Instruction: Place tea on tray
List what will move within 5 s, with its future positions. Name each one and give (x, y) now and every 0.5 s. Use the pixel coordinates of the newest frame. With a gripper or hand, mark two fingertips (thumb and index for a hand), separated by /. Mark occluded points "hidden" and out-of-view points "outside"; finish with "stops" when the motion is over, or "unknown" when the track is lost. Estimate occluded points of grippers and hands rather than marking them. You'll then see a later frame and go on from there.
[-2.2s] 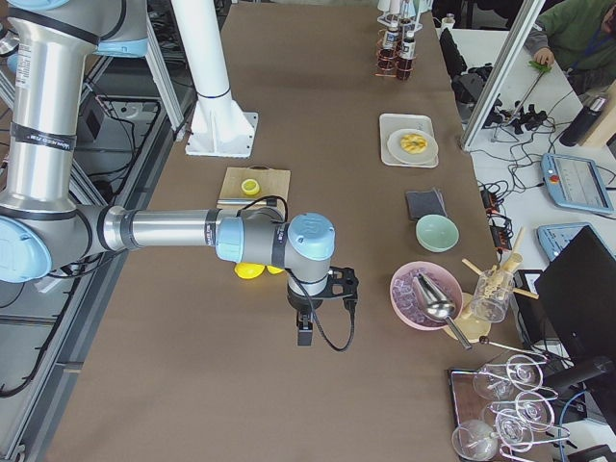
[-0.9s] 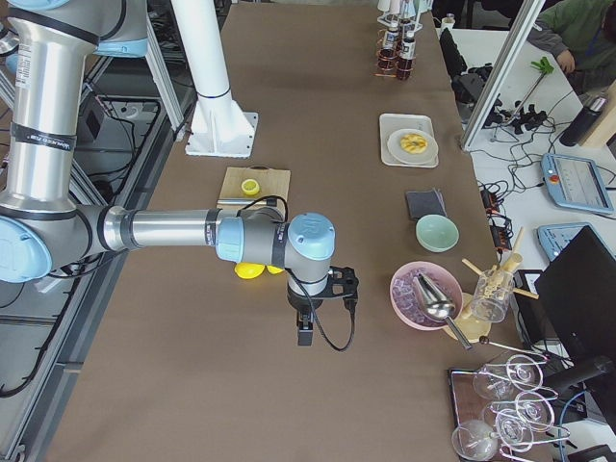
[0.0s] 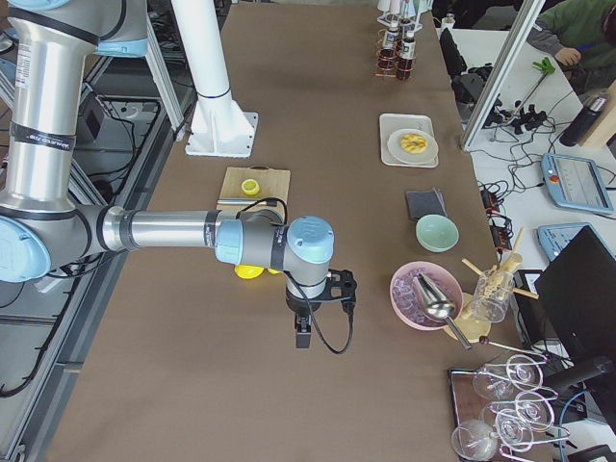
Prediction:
left gripper: (302, 347)/(303, 329) (299, 350)/(299, 332) (303, 347)/(303, 330) (308, 344)/(307, 327) (319, 338)/(315, 321) (329, 326)/(324, 309) (339, 312)/(333, 296) (349, 298)/(343, 282) stops
right gripper: outside outside outside outside outside outside outside (371, 13)/(377, 7) (380, 22)/(387, 15) (385, 26)/(393, 21) (387, 28)/(396, 23)
human hand: (579, 56)/(577, 63) (574, 60)/(570, 66) (571, 64)/(566, 68) (567, 67)/(561, 70) (554, 61)/(547, 64) (558, 60)/(551, 64) (566, 61)/(559, 67) (574, 62)/(568, 69) (573, 65)/(568, 74) stops

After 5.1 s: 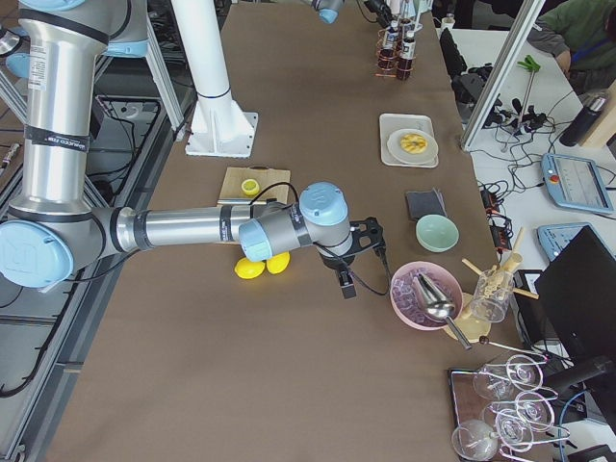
dark tea bottle with white cap: (388, 47) (388, 47) (388, 47) (388, 47) (388, 47) (388, 45) (389, 37) (389, 29) (389, 20) (386, 10) (375, 25)
right gripper: (387, 28)/(397, 23) (387, 27)/(397, 23) (388, 26)/(397, 22) (388, 26)/(396, 22) (389, 25)/(396, 23) (390, 23)/(396, 21) (391, 15)/(396, 13) (391, 7)/(397, 5) (392, 2)/(398, 0) outside outside

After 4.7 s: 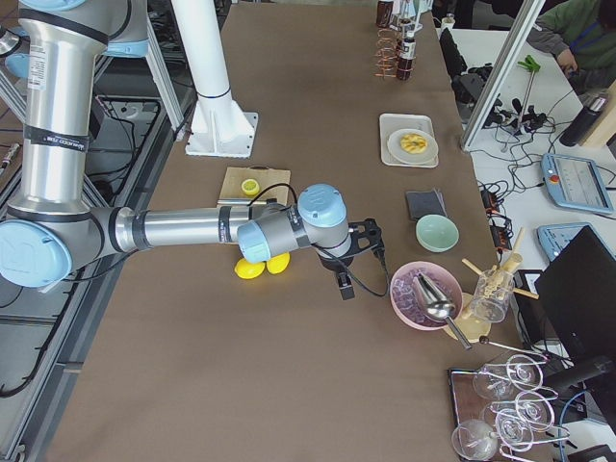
dark tea bottle with white cap: (385, 5) (367, 42) (349, 79) (333, 113) (331, 115) stops
right gripper: outside outside outside (332, 92)/(340, 90) (330, 94)/(338, 91) (329, 96)/(337, 93) (326, 93)/(339, 88) (324, 88)/(341, 80) (335, 62)/(349, 55) (353, 24)/(362, 20) outside

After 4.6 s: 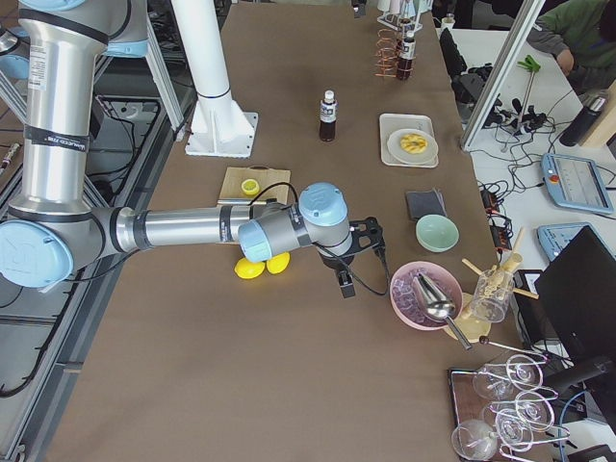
left gripper: (349, 296)/(344, 281) (351, 295)/(345, 279) (352, 294)/(346, 277) (352, 292)/(346, 277) (352, 289)/(347, 274) (358, 256)/(354, 242) (367, 198)/(365, 185) (375, 140)/(375, 129) (364, 115)/(366, 106) (342, 107)/(346, 101) (326, 102)/(332, 97)

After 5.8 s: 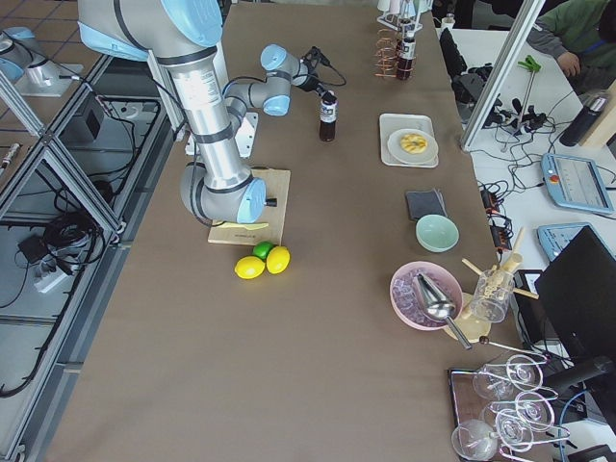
dark tea bottle with white cap: (328, 117) (328, 117) (333, 113) (339, 106) (355, 102) (378, 101) (401, 100) (408, 101) stops
left gripper: (326, 101)/(334, 96) (328, 101)/(333, 97) (333, 95)/(337, 91) (339, 86)/(344, 82) (356, 82)/(361, 78) (381, 80)/(386, 76) (406, 78)/(410, 75) (413, 80)/(418, 76) (412, 84)/(418, 80) (411, 88)/(416, 84) (407, 95)/(413, 89)
human hand: (578, 68)/(574, 75) (577, 68)/(572, 76) (578, 68)/(573, 75) (580, 67)/(575, 74) (578, 65)/(573, 72) (574, 63)/(568, 70) (570, 60)/(563, 68) (572, 61)/(566, 68) (576, 62)/(570, 68) stops

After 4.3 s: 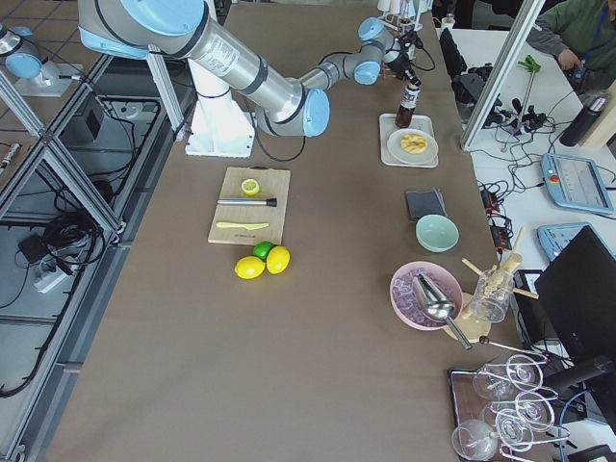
left gripper: (412, 86)/(418, 82) (408, 92)/(414, 87) (404, 99)/(410, 93) (400, 112)/(406, 105) (395, 173)/(395, 162) (383, 254)/(390, 240) (348, 330)/(356, 316) (322, 372)/(331, 357) stops

